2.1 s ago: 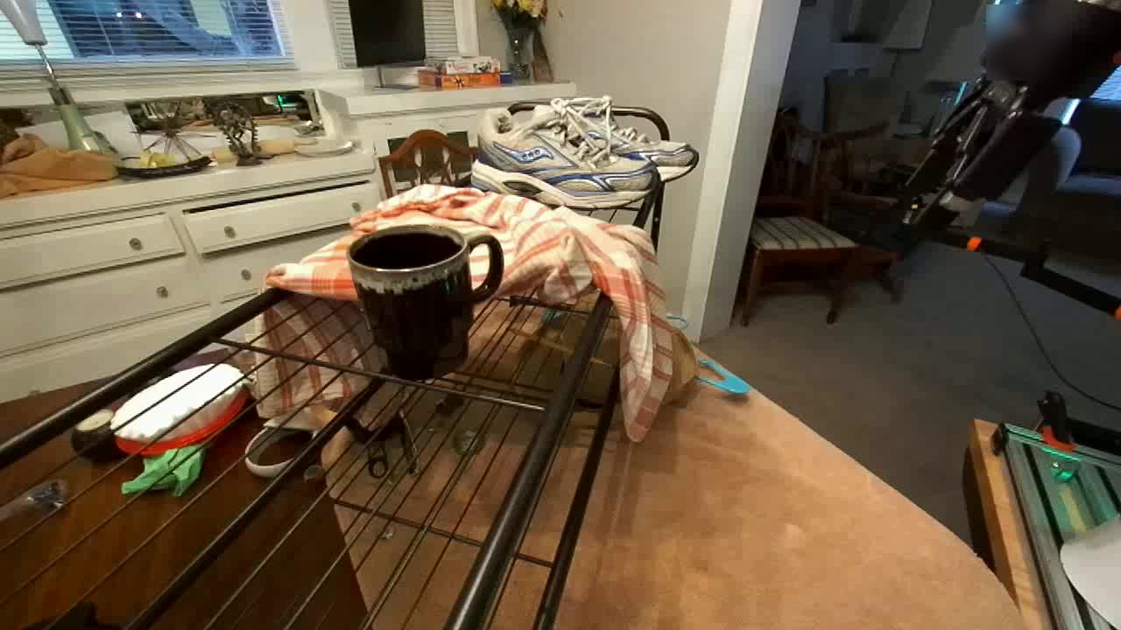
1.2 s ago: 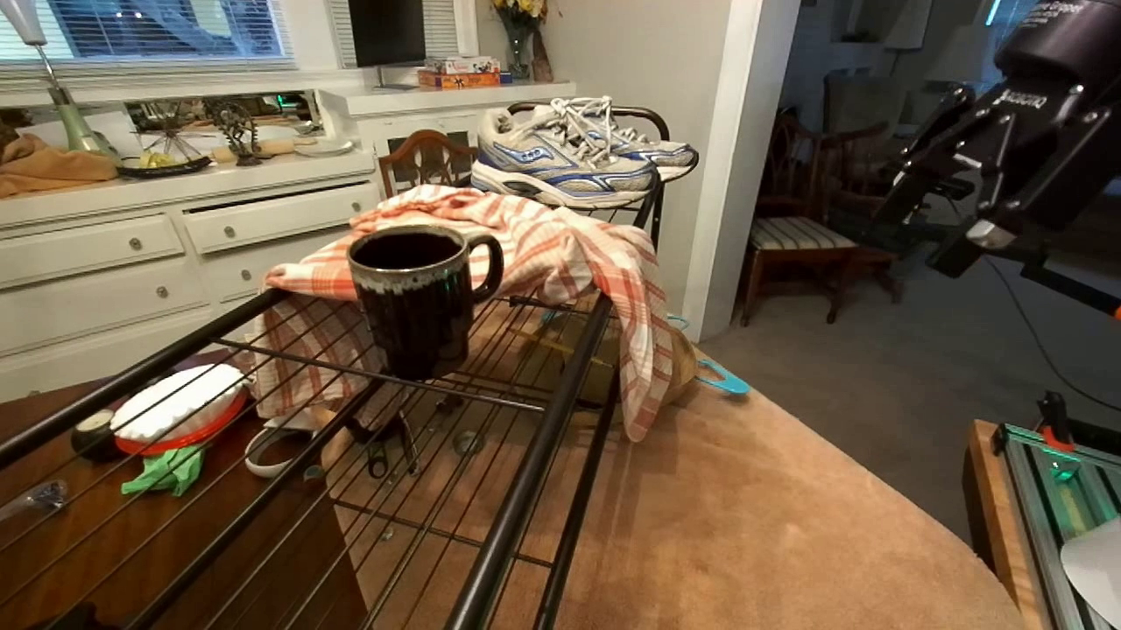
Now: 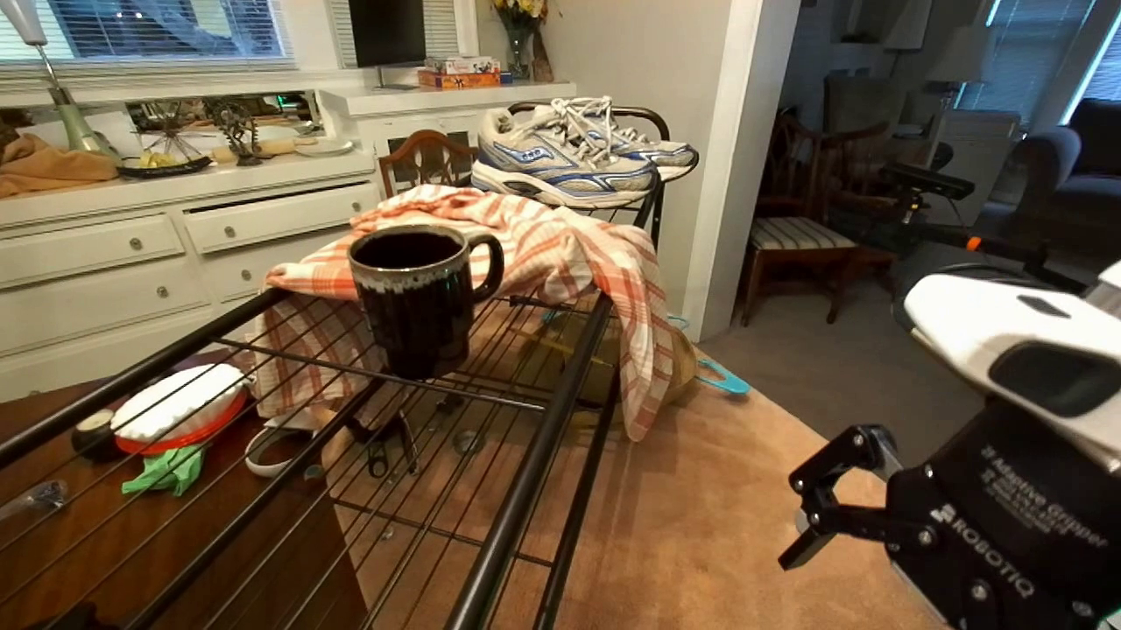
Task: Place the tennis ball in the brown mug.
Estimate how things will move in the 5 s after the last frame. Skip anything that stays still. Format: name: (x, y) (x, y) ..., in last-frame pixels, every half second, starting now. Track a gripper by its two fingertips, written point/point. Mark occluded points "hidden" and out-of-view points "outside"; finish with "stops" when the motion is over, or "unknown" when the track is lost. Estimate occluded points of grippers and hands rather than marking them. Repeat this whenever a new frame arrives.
gripper: (791, 564)/outside (769, 620)/outside (767, 619)/outside outside outside outside outside outside outside outside outside

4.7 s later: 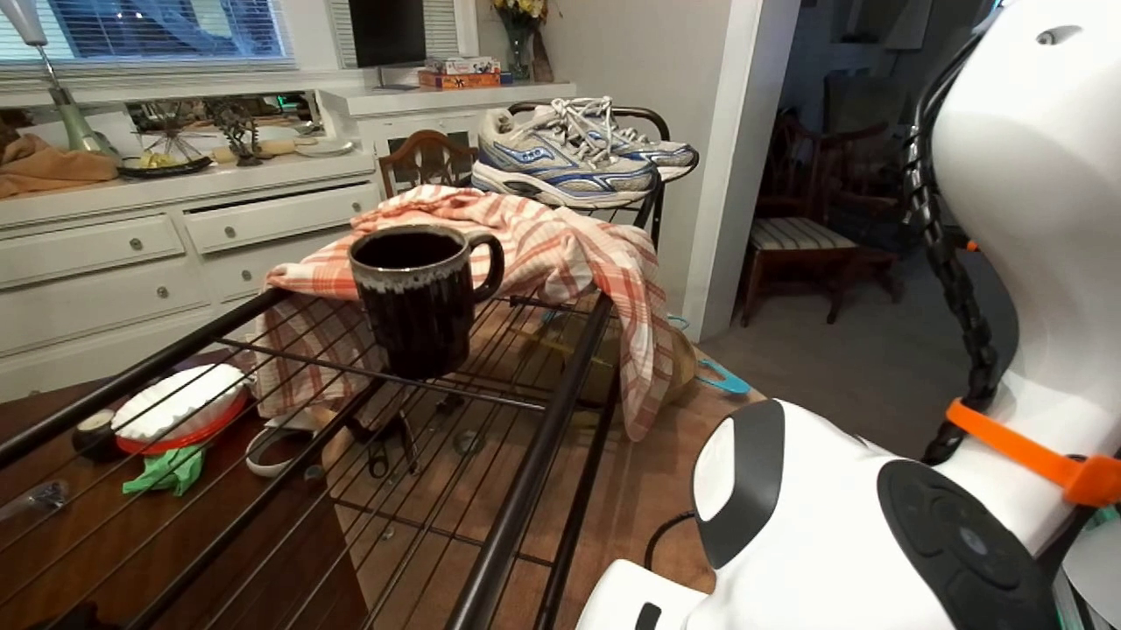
yellow tennis ball: hidden hidden hidden (704, 626) (701, 573) (692, 469) (682, 335) (613, 233) (531, 190) (473, 178) (427, 173)
gripper: outside outside outside outside (685, 553)/outside (675, 435)/(696, 509) (677, 295)/(701, 351) (592, 222)/(595, 267) (509, 171)/(489, 209) (458, 153)/(424, 185) (426, 165)/(387, 197)

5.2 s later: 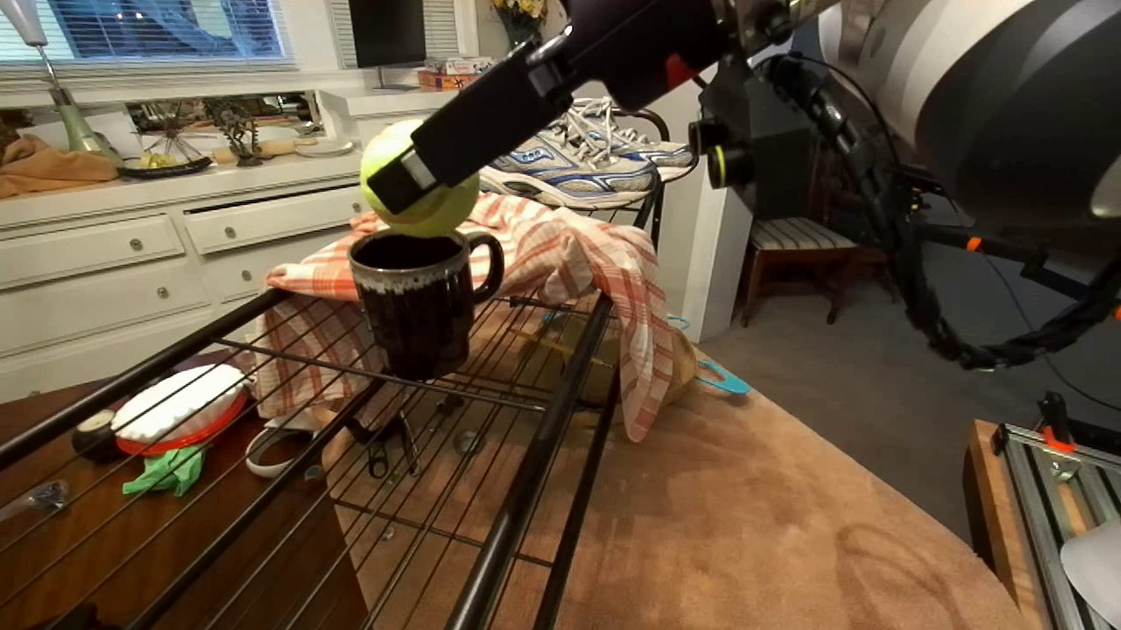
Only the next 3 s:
yellow tennis ball: (420, 178) (411, 179) (408, 200) (416, 274) stops
gripper: (423, 168)/(383, 200) (415, 170)/(373, 200) (410, 178)/(368, 211) (420, 170)/(365, 214) (414, 159)/(352, 218) (475, 105)/(419, 186) outside/(569, 6)

